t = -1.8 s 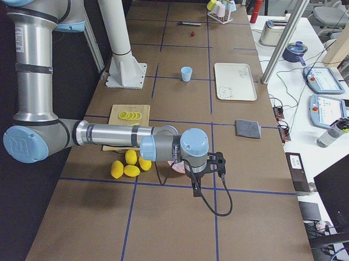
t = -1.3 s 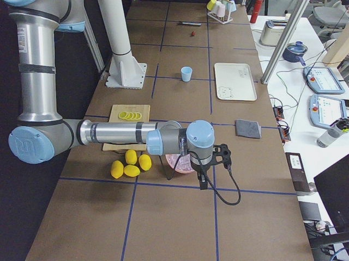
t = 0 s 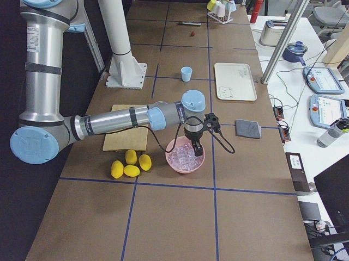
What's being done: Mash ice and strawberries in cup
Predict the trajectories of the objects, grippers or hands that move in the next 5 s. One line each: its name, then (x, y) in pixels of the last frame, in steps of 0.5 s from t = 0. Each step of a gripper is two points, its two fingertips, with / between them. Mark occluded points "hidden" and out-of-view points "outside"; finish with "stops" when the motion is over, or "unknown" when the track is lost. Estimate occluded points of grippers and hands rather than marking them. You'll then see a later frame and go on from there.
clear ice cube: (187, 163) (187, 163) (187, 163) (187, 163) (187, 163) (187, 163) (187, 163) (187, 163) (187, 163) (187, 163) (190, 153)
robot's right gripper: (191, 140)/(197, 155) (185, 145)/(191, 157) (182, 150)/(187, 160) (180, 155)/(184, 162) (179, 157)/(183, 164) (178, 157)/(182, 164) (177, 157)/(181, 165) (180, 157)/(184, 165) (180, 158)/(183, 165) (179, 158)/(183, 164) (180, 159)/(182, 162)

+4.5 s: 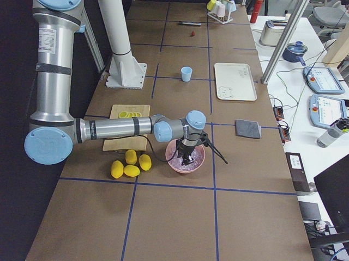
clear ice cube: (187, 163) (190, 153) (193, 143) (195, 133) (198, 108) (198, 84) (188, 69) stops
robot's right gripper: (179, 158)/(183, 164) (180, 159)/(182, 162) (183, 148)/(185, 152) (189, 133)/(191, 136) (199, 101)/(200, 104) (193, 74)/(193, 76) (187, 67)/(187, 70) stops

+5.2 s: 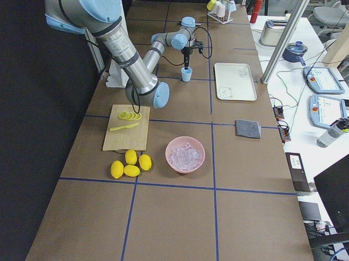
robot's right gripper: (186, 66)/(186, 69) (186, 64)/(186, 69) (186, 61)/(187, 69) (189, 58)/(189, 67) (192, 64)/(191, 74) (189, 79)/(190, 91) (185, 104)/(188, 118) (182, 128)/(188, 142) (181, 138)/(185, 153) (178, 142)/(182, 156) (175, 144)/(180, 157)

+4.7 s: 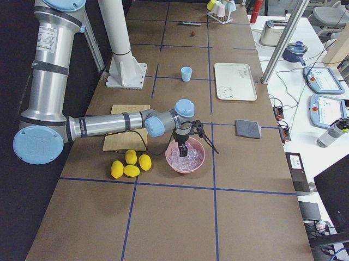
clear ice cube: (182, 157) (182, 157) (182, 157) (182, 157) (182, 156) (187, 141) (192, 125) (197, 110) (193, 82) (188, 70) (185, 68)
robot's right gripper: (177, 142)/(181, 156) (175, 145)/(180, 158) (175, 147)/(180, 159) (176, 149)/(179, 159) (176, 152)/(177, 155) (177, 148)/(179, 151) (182, 135)/(183, 138) (193, 108)/(194, 112) (192, 79)/(192, 82) (187, 68)/(187, 70) (184, 66)/(184, 68)

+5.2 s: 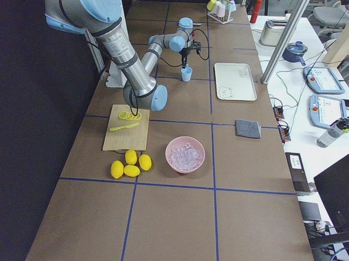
robot's right gripper: (184, 66)/(184, 68) (184, 66)/(184, 68) (184, 66)/(184, 69) (185, 65)/(185, 69) (185, 62)/(185, 70) (188, 58)/(188, 67) (190, 58)/(190, 69) (187, 75)/(188, 87) (187, 107)/(190, 120) (187, 126)/(191, 140) (186, 139)/(189, 154)

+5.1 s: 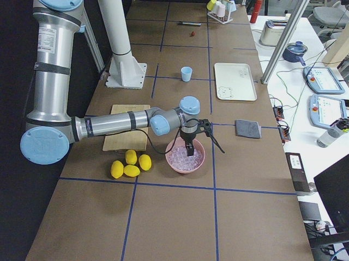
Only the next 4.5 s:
clear ice cube: (194, 159) (194, 159) (194, 159) (194, 159) (194, 159) (194, 159) (193, 158) (193, 155) (194, 147) (194, 139)
robot's right gripper: (186, 141)/(189, 155) (189, 143)/(193, 158) (189, 146)/(194, 160) (189, 149)/(193, 160) (189, 150)/(192, 159) (188, 151)/(191, 159) (188, 152)/(191, 160) (189, 153)/(190, 157) (189, 150)/(190, 154) (192, 131)/(193, 134)

